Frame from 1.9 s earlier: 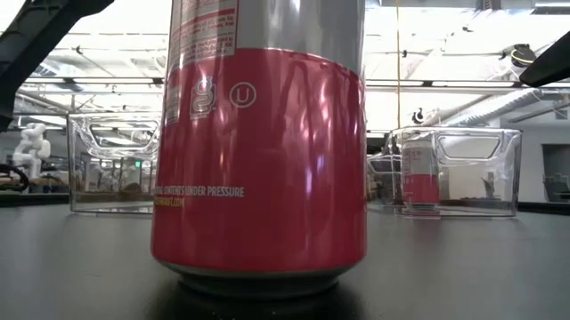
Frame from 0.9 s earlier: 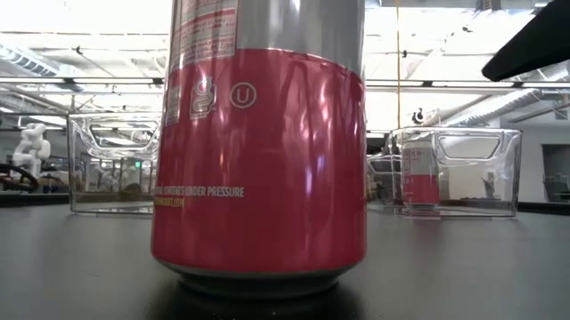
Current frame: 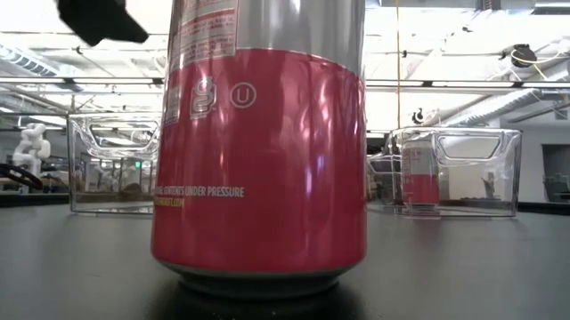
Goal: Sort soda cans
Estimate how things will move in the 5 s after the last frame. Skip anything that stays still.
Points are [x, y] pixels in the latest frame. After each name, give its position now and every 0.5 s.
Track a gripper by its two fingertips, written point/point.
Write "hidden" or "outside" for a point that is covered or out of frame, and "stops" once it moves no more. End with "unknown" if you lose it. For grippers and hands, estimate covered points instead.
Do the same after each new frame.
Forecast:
left gripper: [111, 0]/[148, 36] [62, 0]/[111, 58] [103, 33]/[139, 76] [134, 60]/[159, 90] [122, 62]/[146, 93] [124, 67]/[146, 97] [129, 70]/[149, 100] stops

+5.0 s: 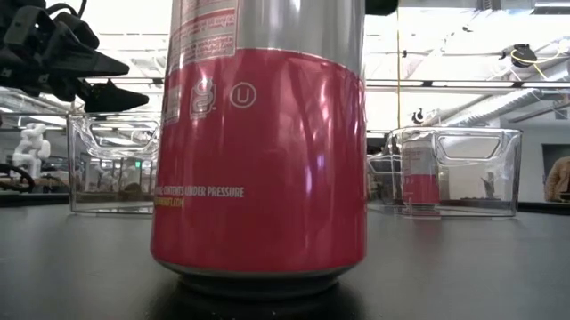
pink and silver soda can: [263, 123] [263, 123] [267, 111] [312, 30] [338, 2] [367, 38] [400, 91] [392, 134] [382, 152] [384, 170] [383, 172]
right gripper: [183, 0]/[374, 12] [189, 1]/[371, 35] [214, 5]/[361, 33] [284, 1]/[366, 7] outside outside [395, 95]/[425, 96] [381, 127]/[407, 125] [369, 142]/[395, 141] [370, 159]/[398, 159] [369, 160]/[400, 159]

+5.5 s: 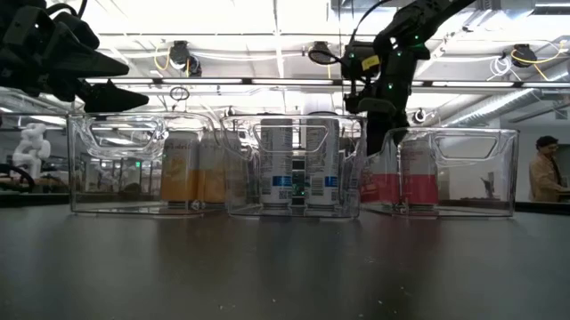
right gripper: [367, 160]/[403, 158] [397, 126]/[429, 117] [428, 91]/[455, 76] [450, 68]/[470, 53] [440, 91]/[435, 105] [442, 93]/[424, 121] [453, 68]/[429, 100] [461, 60]/[436, 93] [460, 65]/[436, 95] stops

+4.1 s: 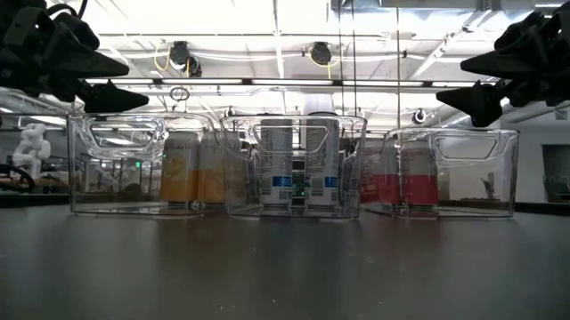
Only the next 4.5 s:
left gripper: [130, 68]/[150, 99] [131, 65]/[152, 93] [132, 61]/[154, 87] stops

